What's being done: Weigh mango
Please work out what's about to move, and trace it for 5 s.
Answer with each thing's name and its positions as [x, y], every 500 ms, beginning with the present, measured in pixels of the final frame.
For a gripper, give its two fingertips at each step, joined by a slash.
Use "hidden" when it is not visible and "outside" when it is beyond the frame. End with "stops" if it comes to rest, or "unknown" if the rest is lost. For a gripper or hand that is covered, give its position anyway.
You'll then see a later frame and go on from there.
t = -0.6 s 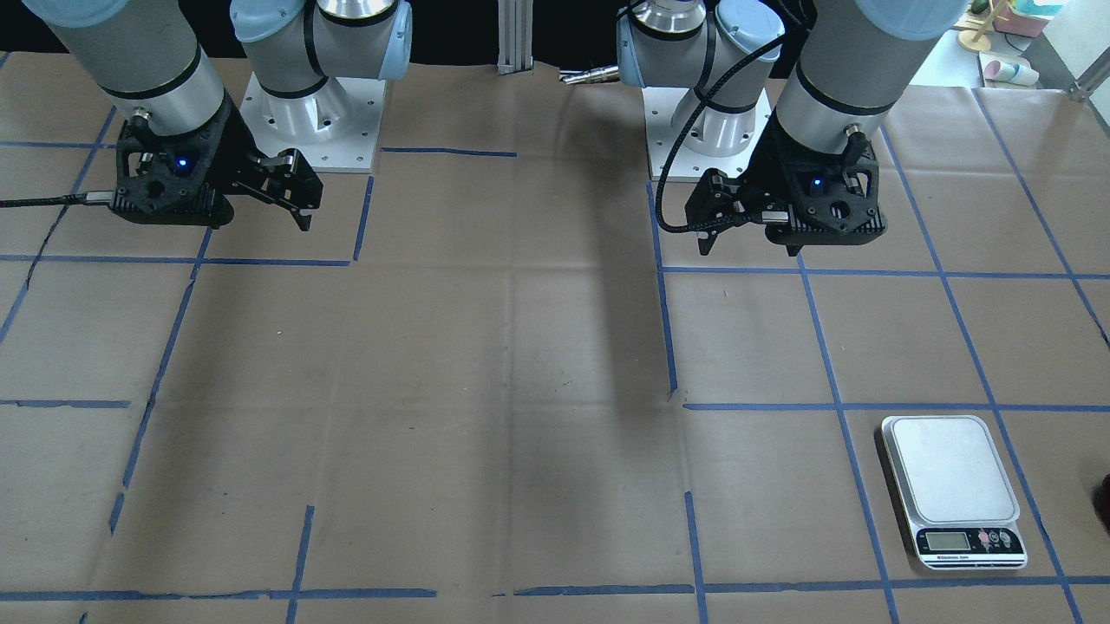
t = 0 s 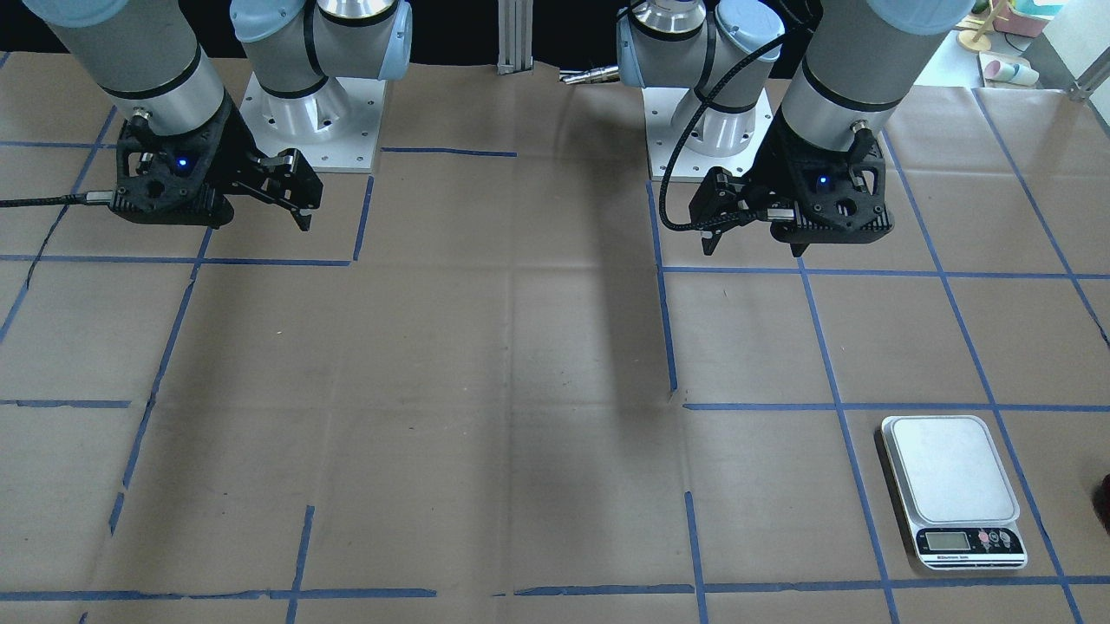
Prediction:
red-yellow mango: [1108, 503] [1108, 503] [1108, 503] [1108, 503] [1108, 503] [1108, 503] [1108, 503] [1108, 503] hidden hidden [1004, 473]
robot's left gripper: [788, 251]/[708, 249] [855, 269]/[775, 268] [1056, 324]/[978, 320] outside outside outside outside/[1103, 509] outside/[1108, 517] outside outside/[1086, 446] [1023, 466]/[983, 468]

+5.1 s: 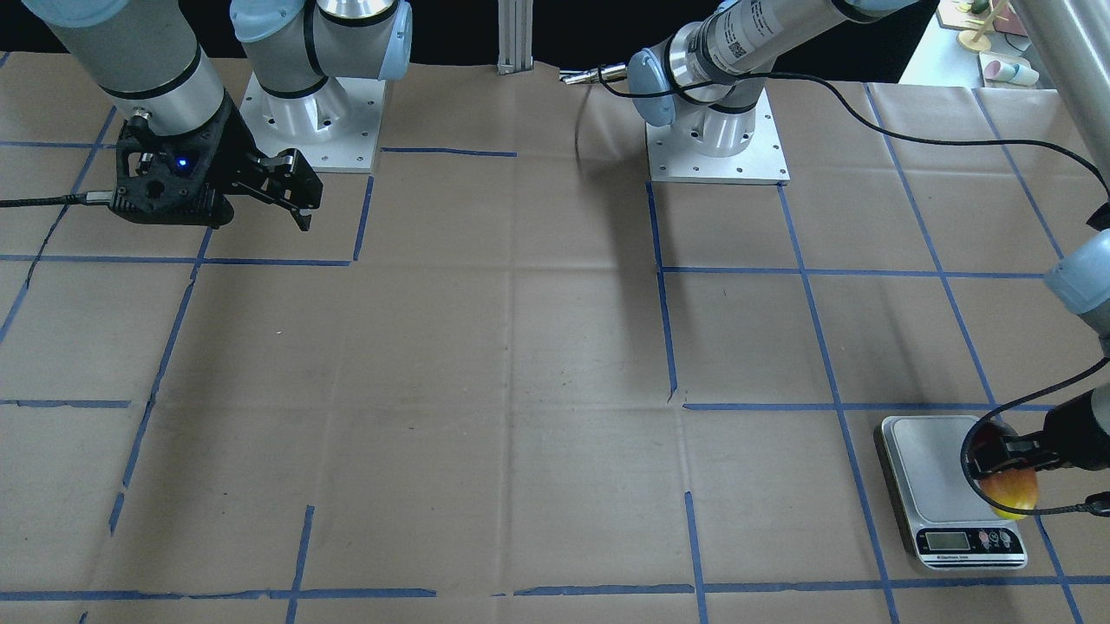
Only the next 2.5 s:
red-yellow mango: [1004, 473] [993, 472] [982, 471] stops
robot's left gripper: [1012, 469]/[972, 471] [987, 471]/[947, 473] [1046, 455]/[983, 462] [972, 386]/[900, 398] [819, 301]/[742, 311] [779, 249]/[703, 253]

